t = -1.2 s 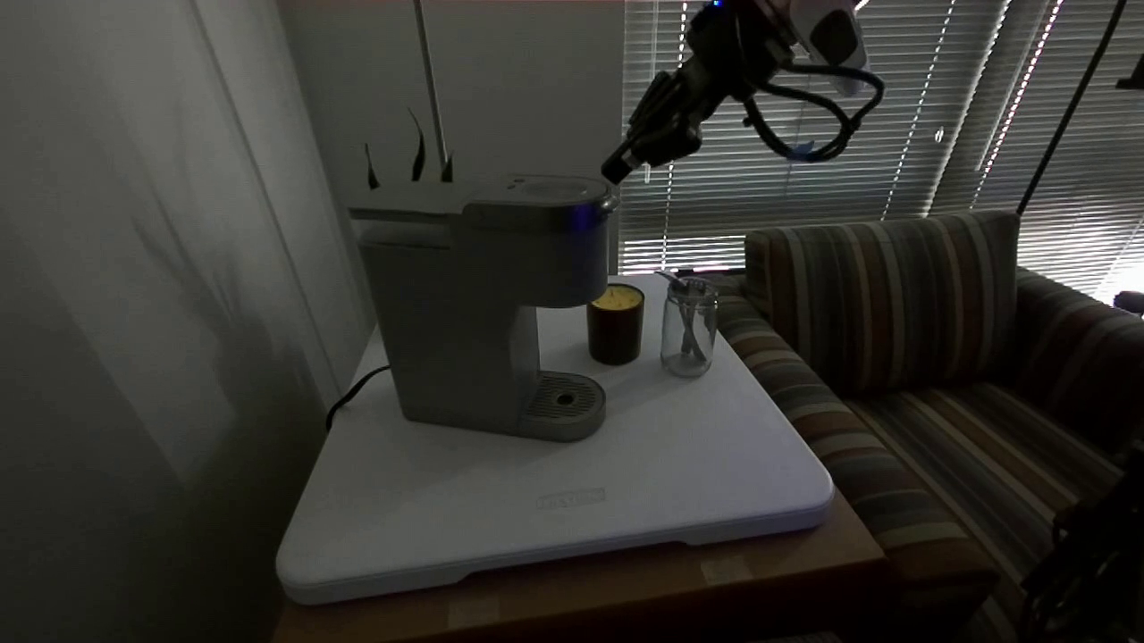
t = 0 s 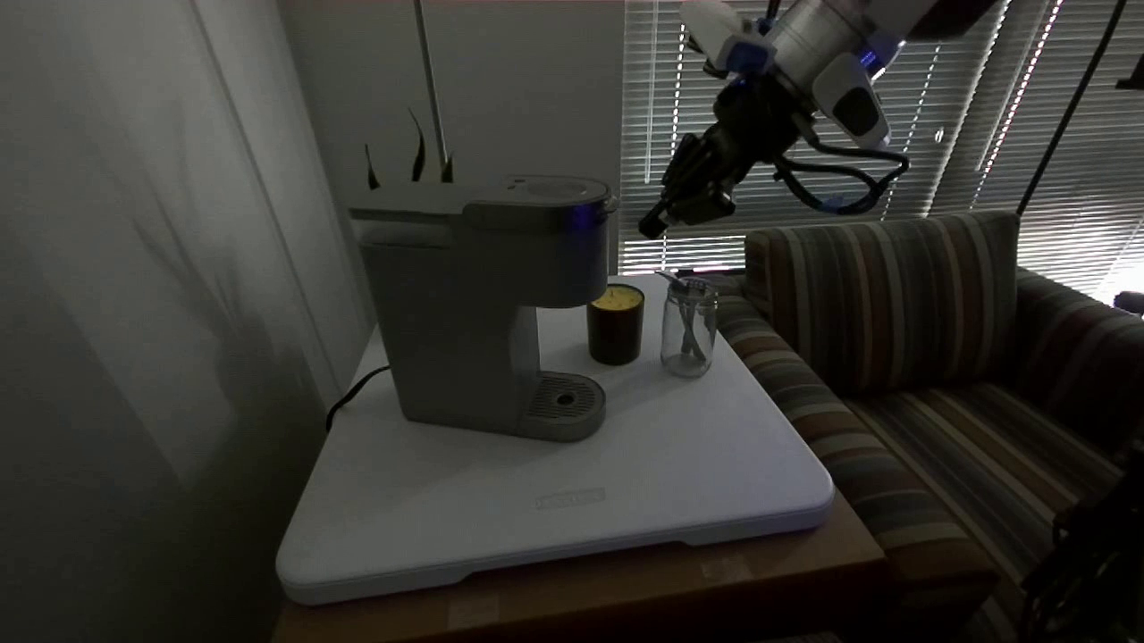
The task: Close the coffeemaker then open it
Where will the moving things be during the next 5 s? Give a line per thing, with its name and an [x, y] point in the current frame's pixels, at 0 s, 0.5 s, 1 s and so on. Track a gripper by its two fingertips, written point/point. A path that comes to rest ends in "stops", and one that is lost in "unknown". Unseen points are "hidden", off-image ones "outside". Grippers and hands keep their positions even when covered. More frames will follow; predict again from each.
gripper: [649, 236]/[648, 235] [632, 236]/[632, 235] [621, 229]/[621, 229] [619, 226]/[619, 225] [619, 220]/[619, 220] [619, 215]/[619, 215] [615, 207]/[614, 206] [603, 185]/[602, 185] [604, 184]/[604, 184] [641, 188]/[640, 188] [673, 141]/[672, 141]

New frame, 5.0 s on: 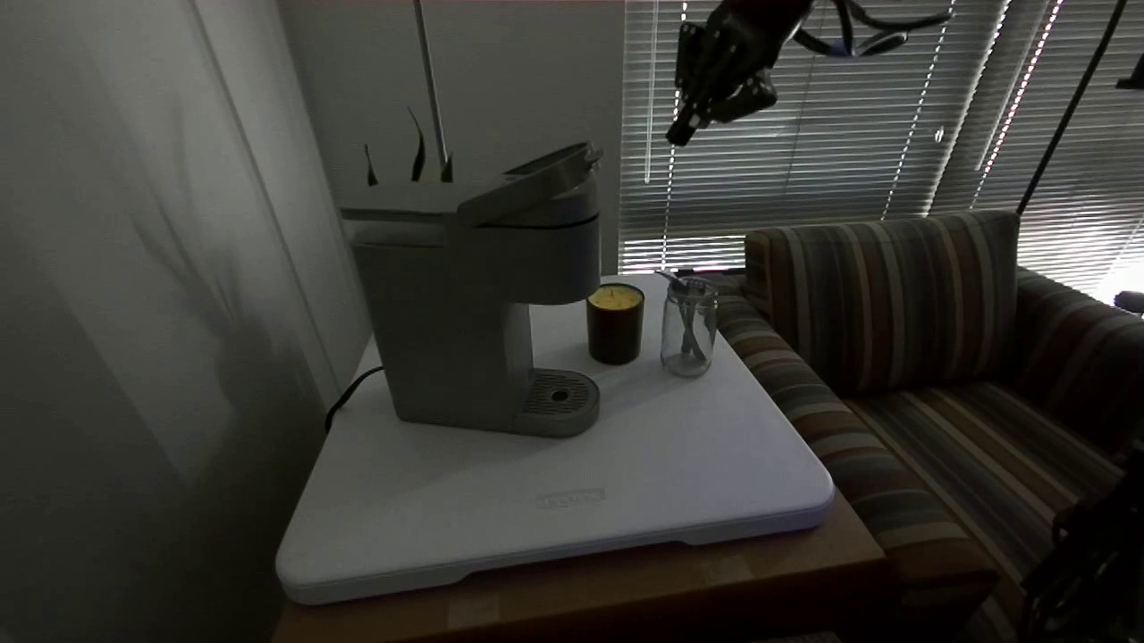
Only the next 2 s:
gripper: [673, 141]/[672, 141] [675, 82]/[674, 82] [667, 67]/[667, 67] [673, 73]/[654, 58] [692, 70]/[635, 27]

